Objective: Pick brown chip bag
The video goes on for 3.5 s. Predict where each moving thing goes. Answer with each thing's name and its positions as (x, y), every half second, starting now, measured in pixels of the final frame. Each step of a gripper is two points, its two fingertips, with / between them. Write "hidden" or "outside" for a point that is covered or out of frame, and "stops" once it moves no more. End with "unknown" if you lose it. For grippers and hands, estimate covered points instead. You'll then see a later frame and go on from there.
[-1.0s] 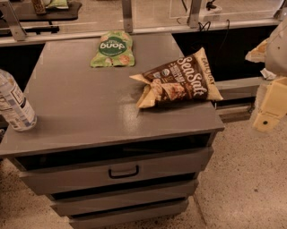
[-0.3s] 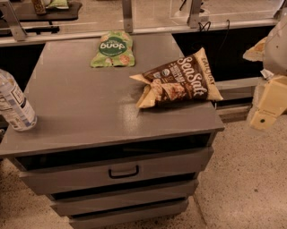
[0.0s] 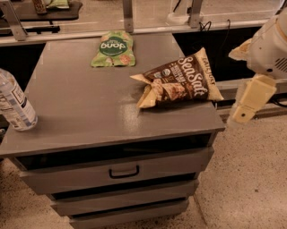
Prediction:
brown chip bag: (178, 82) (178, 82) (178, 82) (178, 82) (178, 81) (174, 79) (166, 63) (160, 49)
robot gripper: (230, 125)/(229, 55) (202, 111)/(203, 49) (181, 106)/(183, 47) (172, 108)/(173, 56) (168, 103)/(167, 67) (166, 92)/(165, 71) (162, 74)/(164, 51) (158, 59)/(163, 36)

